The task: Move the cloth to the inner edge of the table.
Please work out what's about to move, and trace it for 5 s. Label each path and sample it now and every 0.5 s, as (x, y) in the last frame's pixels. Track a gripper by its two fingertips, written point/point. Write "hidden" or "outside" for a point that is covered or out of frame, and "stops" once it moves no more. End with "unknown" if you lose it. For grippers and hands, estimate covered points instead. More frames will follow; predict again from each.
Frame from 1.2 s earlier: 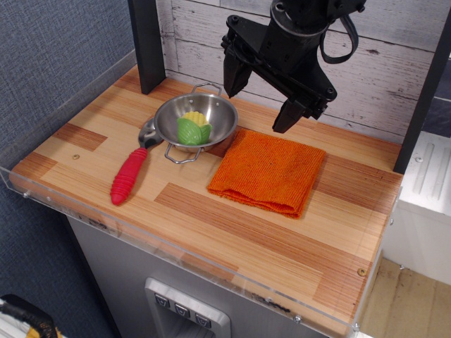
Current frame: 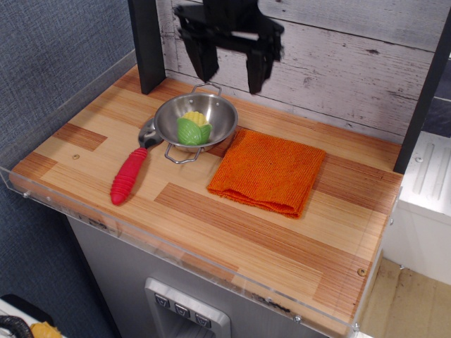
orange cloth: (268, 172) (268, 172) (268, 172) (268, 172) (285, 166) (309, 164) (350, 179) (351, 191) (326, 216) (310, 222) (311, 219)
black robot gripper: (206, 81)/(254, 93) (223, 117)/(268, 132) (229, 150)/(272, 168) (231, 171)/(271, 189) (248, 167)/(288, 185) (274, 163)/(315, 182) (317, 171)/(358, 196) (319, 189)/(360, 217) (289, 212)/(332, 240) (270, 210)/(315, 239) (272, 197)/(318, 225)

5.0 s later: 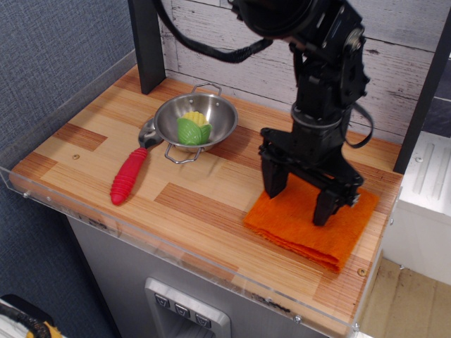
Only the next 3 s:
orange cloth: (311, 219) (339, 202) (334, 178) (328, 149) (324, 145) (319, 149) (321, 151)
black robot gripper: (272, 197)/(318, 225) (276, 154)/(329, 181) (270, 124)/(327, 151) (264, 92)/(325, 117) (256, 91)/(317, 114) (247, 98)/(308, 119) (249, 98)/(309, 122)

